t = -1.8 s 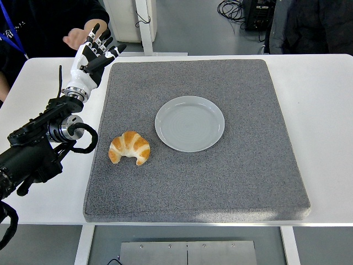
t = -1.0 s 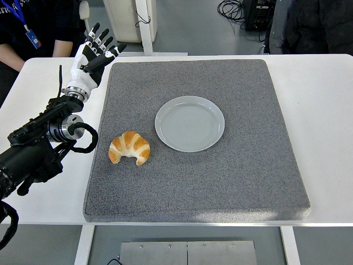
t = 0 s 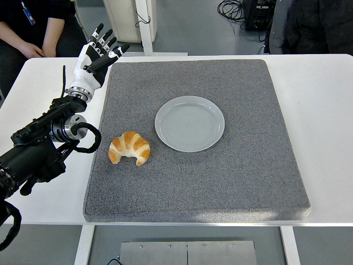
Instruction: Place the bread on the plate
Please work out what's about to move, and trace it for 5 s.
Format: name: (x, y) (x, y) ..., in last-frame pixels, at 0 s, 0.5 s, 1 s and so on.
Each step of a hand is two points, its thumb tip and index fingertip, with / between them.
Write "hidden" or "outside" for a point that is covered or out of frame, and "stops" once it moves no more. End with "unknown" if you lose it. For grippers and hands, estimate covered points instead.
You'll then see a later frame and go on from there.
white and black robot hand: (129, 45)/(103, 24) (130, 41)/(103, 21) (153, 45)/(129, 19) (163, 70)/(151, 32) (154, 108)/(157, 61) (135, 126)/(151, 77) (127, 151)/(148, 104) (126, 156)/(145, 110) (128, 160)/(145, 114) (134, 162)/(150, 121) (138, 158)/(152, 134)

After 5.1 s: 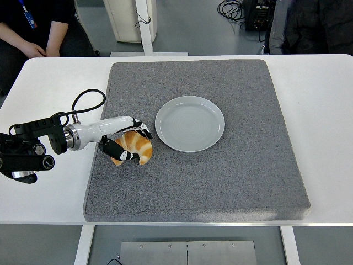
croissant: (132, 146) (129, 149) (117, 104) (106, 50) (144, 41) (198, 67) (215, 97) (200, 115) (190, 121) (186, 125) (184, 125)
white and black robot hand: (138, 156)/(152, 138) (136, 157)/(148, 142) (125, 113)/(138, 97) (115, 59)/(128, 41) (151, 51)/(165, 34) (205, 78)/(221, 62) (222, 106)/(237, 93) (206, 124)/(220, 111) (196, 130)/(210, 118) (192, 134)/(205, 122) (190, 133)/(203, 121)

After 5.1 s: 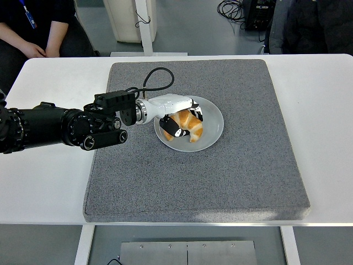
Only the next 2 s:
white and black robot hand: (189, 133)/(202, 121) (188, 131)/(208, 102) (188, 110)/(206, 66) (169, 56)/(164, 6) (142, 34)/(120, 2)

